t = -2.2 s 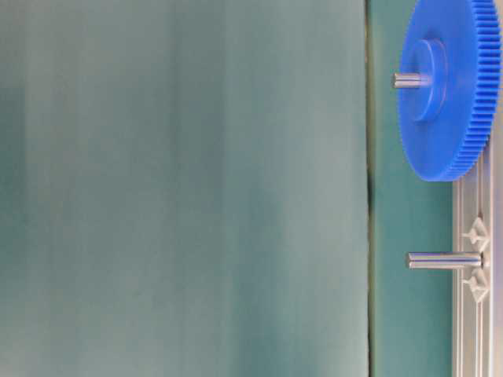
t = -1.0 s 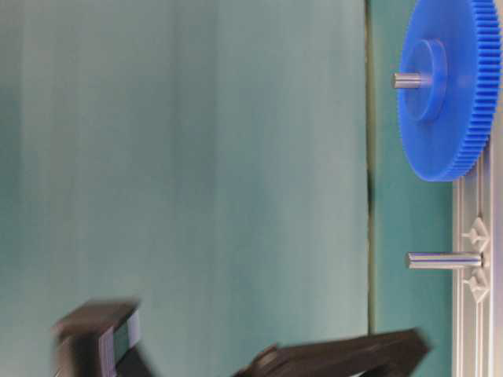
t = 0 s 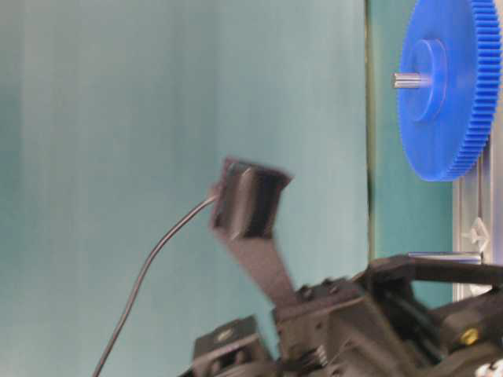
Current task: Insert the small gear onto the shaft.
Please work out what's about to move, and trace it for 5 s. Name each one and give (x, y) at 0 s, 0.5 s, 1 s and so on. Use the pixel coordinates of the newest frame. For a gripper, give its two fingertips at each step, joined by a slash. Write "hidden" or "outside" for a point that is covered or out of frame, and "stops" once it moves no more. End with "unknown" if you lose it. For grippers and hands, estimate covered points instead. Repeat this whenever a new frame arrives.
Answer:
small blue gear: hidden hidden hidden hidden hidden hidden hidden (398, 286) (344, 273) (367, 266) (397, 272)
black robot gripper: outside outside outside outside outside outside outside (382, 298)/(369, 275) (336, 278)/(324, 264) (361, 271)/(349, 259) (390, 277)/(376, 265)

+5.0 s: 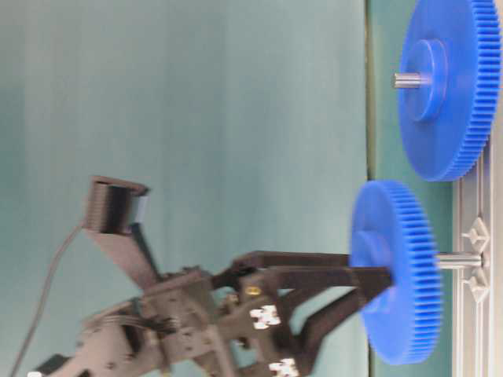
small blue gear: (397, 272) (401, 268) (405, 264) (409, 261) (409, 263) (426, 264) (452, 264) (455, 263) (462, 262) stops
black robot gripper: (391, 277)/(376, 265) (395, 271)/(380, 260) (400, 264)/(385, 256) (404, 260)/(389, 253) (406, 264)/(390, 256) (424, 267)/(407, 259) (451, 269)/(431, 260) (431, 276)/(410, 268) (385, 283)/(366, 277) (316, 316)/(301, 302) outside

